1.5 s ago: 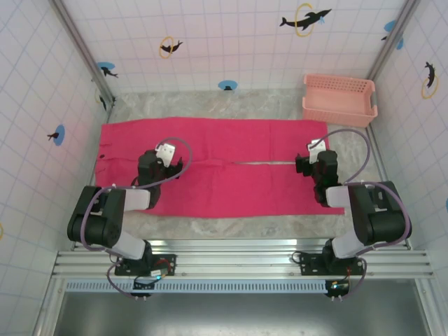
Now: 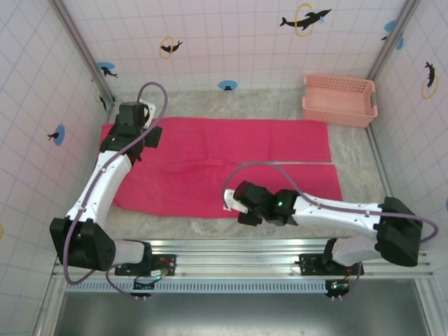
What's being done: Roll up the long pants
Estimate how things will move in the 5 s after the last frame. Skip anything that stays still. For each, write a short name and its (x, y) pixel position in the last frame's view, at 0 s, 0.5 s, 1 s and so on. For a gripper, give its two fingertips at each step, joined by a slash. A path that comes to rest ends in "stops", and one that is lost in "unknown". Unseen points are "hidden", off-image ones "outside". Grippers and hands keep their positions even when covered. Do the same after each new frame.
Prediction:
pink long pants: (218, 168) (218, 167) (217, 166) (216, 161) (211, 156) (211, 155) (211, 155) (211, 155) (213, 153) (216, 150) (218, 148)
robot's left gripper: (126, 122)/(152, 130) (124, 125)/(150, 134) (124, 125)/(152, 134) (140, 134)/(161, 145) (157, 140)/(175, 155) (166, 164)/(182, 178) (163, 176)/(179, 188) (161, 178)/(161, 178) (153, 142)/(154, 143) (165, 110)/(165, 110) (160, 119)/(169, 128)
robot's right gripper: (241, 212)/(247, 191) (243, 222)/(244, 207) (243, 212)/(243, 212) (241, 176)/(241, 175) (239, 141)/(239, 141) (239, 137)/(239, 137) (240, 136)/(240, 136) (241, 138)/(241, 138) (247, 138)/(247, 138) (252, 117)/(252, 117) (257, 116)/(265, 113)

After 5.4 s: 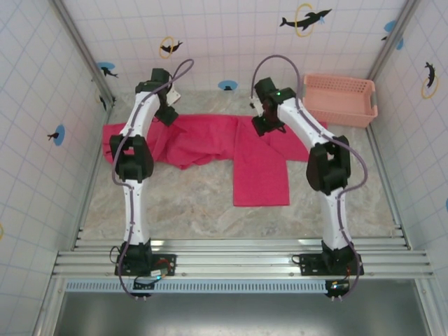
robot's left gripper: (152, 108)/(169, 122) (144, 105)/(164, 118) (144, 110)/(164, 121) (141, 106)/(163, 116) (143, 113)/(164, 123) (139, 134)/(159, 149) (138, 163)/(153, 174) (137, 169)/(138, 170) (116, 121)/(116, 122) (108, 125)/(127, 134) (113, 133)/(134, 141)
robot's right gripper: (258, 132)/(270, 126) (235, 198)/(247, 190) (232, 195)/(236, 193) (296, 145)/(297, 145) (318, 121)/(319, 121) (309, 110)/(321, 109) (314, 100)/(328, 100) (313, 108)/(327, 108) (310, 125)/(323, 125) (326, 146)/(342, 149) (322, 155)/(334, 162)

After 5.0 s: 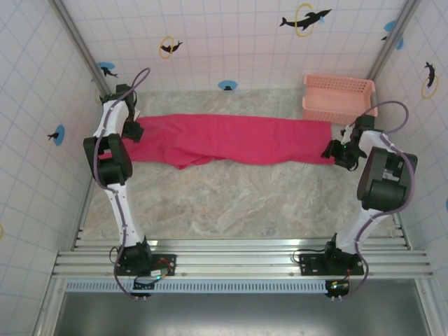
pink long pants: (218, 140) (218, 140) (236, 143) (247, 145) (244, 145) (233, 145) (222, 145) (217, 145) stops
robot's left gripper: (113, 133)/(134, 141) (126, 130)/(148, 138) (162, 130)/(182, 141) (158, 138)/(178, 148) (121, 145)/(143, 148) (123, 149)/(144, 148) (130, 151)/(150, 149) (132, 152)/(152, 149) (143, 141)/(164, 140) (182, 149)/(203, 151) (181, 154)/(202, 155)
robot's right gripper: (322, 155)/(334, 162) (318, 153)/(326, 159) (332, 153)/(334, 154) (379, 128)/(381, 129) (303, 104)/(305, 104) (207, 106)/(209, 106) (179, 128)/(182, 128) (154, 134)/(163, 136) (243, 96)/(257, 96) (268, 163)/(281, 164) (264, 161)/(265, 162)

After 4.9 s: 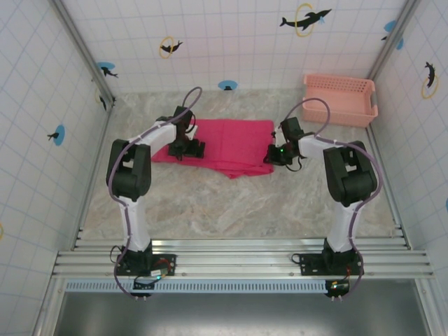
pink long pants: (218, 146) (223, 155) (222, 157) (221, 160) (221, 160) (221, 160) (221, 160) (221, 160) (221, 159) (220, 157) (219, 155)
robot's left gripper: (181, 155)/(202, 157) (190, 140)/(210, 140) (210, 133)/(229, 130) (215, 129)/(232, 127) (189, 110)/(206, 108) (171, 139)/(191, 143) (157, 149)/(180, 155) (159, 158)/(181, 165) (159, 158)/(181, 165) (162, 159)/(183, 167) (173, 161)/(192, 172)
robot's right gripper: (264, 161)/(267, 161) (244, 189)/(245, 189) (203, 198)/(211, 197) (202, 192)/(217, 191) (231, 217)/(238, 198) (240, 214)/(240, 197) (235, 216)/(235, 203) (233, 209)/(234, 198) (233, 207)/(233, 198) (228, 199)/(229, 198) (220, 194)/(220, 194)

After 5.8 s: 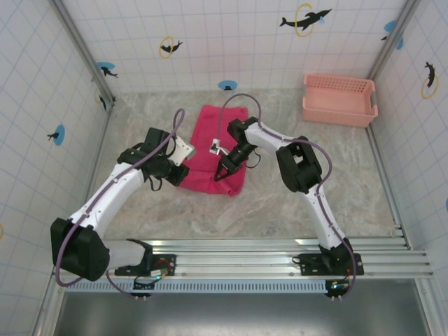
robot's left gripper: (187, 174)/(187, 174) (193, 180)/(193, 180) (203, 165)/(204, 166) (206, 172)/(206, 172) (206, 173)/(206, 173) (206, 173)/(206, 173) (202, 174)/(202, 174) (195, 175)/(195, 175) (194, 176)/(194, 176) (193, 177)/(193, 177) (188, 174)/(191, 175)
robot's right gripper: (216, 180)/(216, 180) (215, 177)/(216, 177) (215, 177)/(216, 177) (221, 177)/(224, 176) (227, 195)/(230, 181) (224, 198)/(225, 191) (225, 181)/(228, 176) (230, 188)/(234, 177) (231, 199)/(231, 186) (218, 184)/(218, 183) (218, 186)/(218, 184)

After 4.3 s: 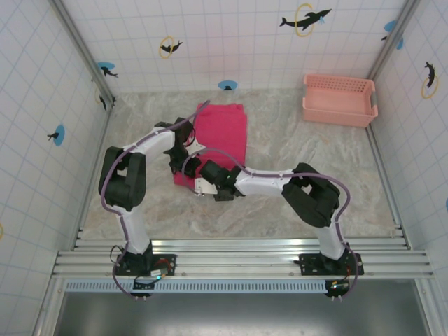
pink long pants: (215, 150) (214, 154) (212, 164) (208, 177) (208, 175) (210, 173) (213, 168) (214, 167) (210, 161) (205, 161) (203, 171)
robot's left gripper: (193, 177)/(193, 177) (191, 176)/(192, 176) (178, 157)/(185, 160) (177, 157)/(184, 160) (186, 168)/(188, 169) (192, 183)/(192, 183) (197, 180)/(197, 180) (198, 179)/(198, 179) (197, 177)/(198, 177) (195, 173)/(200, 175) (179, 150)/(189, 155)
robot's right gripper: (221, 191)/(221, 182) (218, 184)/(218, 182) (217, 202)/(217, 200) (211, 196)/(211, 196) (216, 190)/(217, 190) (215, 188)/(216, 188) (230, 177)/(235, 168) (221, 212)/(222, 199) (217, 200)/(216, 188) (215, 187)/(215, 185) (209, 204)/(210, 202)

